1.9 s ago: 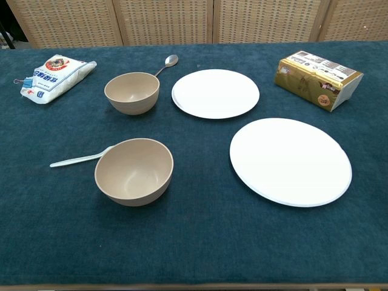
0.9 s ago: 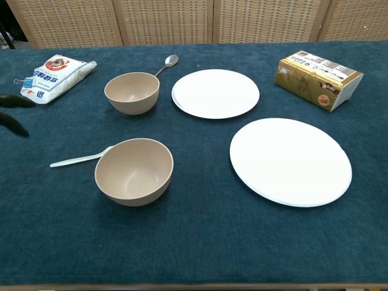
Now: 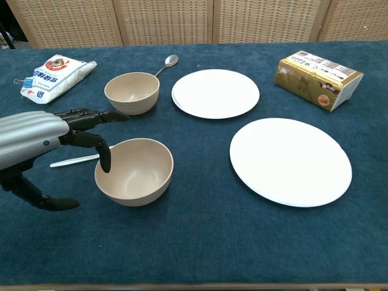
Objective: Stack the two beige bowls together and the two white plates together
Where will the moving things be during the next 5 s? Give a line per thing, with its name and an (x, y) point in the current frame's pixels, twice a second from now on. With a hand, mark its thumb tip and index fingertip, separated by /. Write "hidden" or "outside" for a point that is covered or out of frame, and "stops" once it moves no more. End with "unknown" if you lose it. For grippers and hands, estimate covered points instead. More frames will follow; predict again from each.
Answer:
beige bowl: (134, 172) (134, 172) (144, 158) (145, 84) (144, 59) (132, 70) (127, 79) (130, 88) stops
left robot hand: (79, 204)/(107, 172) (106, 196)/(115, 187) (116, 184)/(116, 180) (122, 110)/(121, 106) (126, 78)/(126, 73) (115, 87)/(116, 81) (110, 95)/(110, 89) (107, 96)/(116, 80) (84, 91)/(89, 45) (47, 93)/(55, 42) (78, 122)/(88, 73)

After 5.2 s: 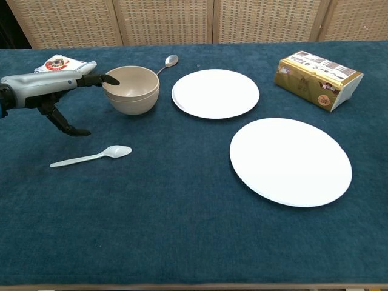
white paper plate: (215, 94) (215, 94) (215, 94) (215, 94) (215, 94) (215, 94) (215, 94) (215, 94) (215, 92) (215, 85) (216, 83)
left robot hand: (91, 133)/(102, 85) (95, 136)/(103, 87) (86, 122)/(93, 74) (46, 89)/(53, 37) outside outside outside outside outside outside outside
right robot hand: outside outside outside outside (318, 130)/(279, 41) (239, 121)/(212, 63) (221, 119)/(197, 67) (219, 122)/(196, 76) (225, 118)/(205, 81) (226, 106)/(213, 91) (226, 98)/(223, 94)

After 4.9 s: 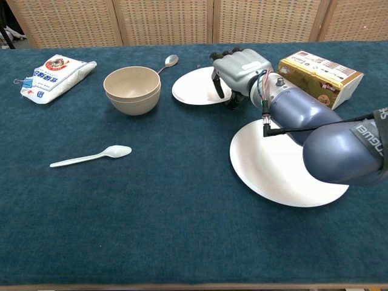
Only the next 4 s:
white paper plate: (216, 85) (217, 76) (257, 55) (291, 83) (305, 115) (298, 142) (290, 158) (288, 164) (288, 164)
right robot hand: (226, 102)/(222, 98) (225, 82)/(224, 79) (280, 48)/(279, 42) (323, 74)/(321, 69) (342, 116)/(340, 113) (334, 160)/(329, 154) (329, 192)/(277, 140) (353, 214)/(286, 140) (387, 155)/(337, 86)

